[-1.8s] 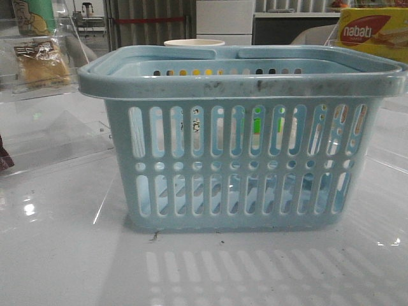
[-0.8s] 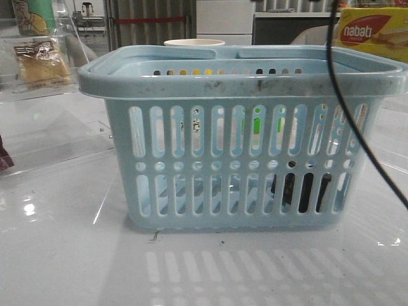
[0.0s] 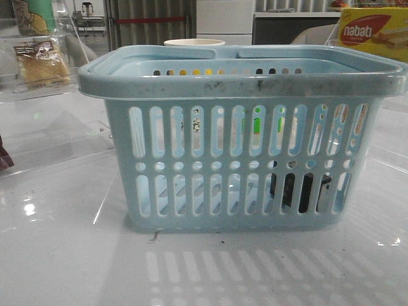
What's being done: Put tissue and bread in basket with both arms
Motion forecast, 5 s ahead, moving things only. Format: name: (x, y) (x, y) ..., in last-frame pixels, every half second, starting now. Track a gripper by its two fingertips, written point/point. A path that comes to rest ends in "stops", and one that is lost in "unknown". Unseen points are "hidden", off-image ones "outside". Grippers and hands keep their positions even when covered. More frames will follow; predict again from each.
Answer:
bread in clear wrapper: (42, 64) (42, 64) (42, 64) (44, 61) (40, 46) hidden (182, 6) (202, 83) (202, 143) (198, 163) (198, 163)
left gripper: outside (27, 52)/(0, 43) (46, 66)/(2, 62) (42, 64)/(19, 62) (27, 45)/(16, 45) outside outside (207, 62)/(187, 57) outside outside outside

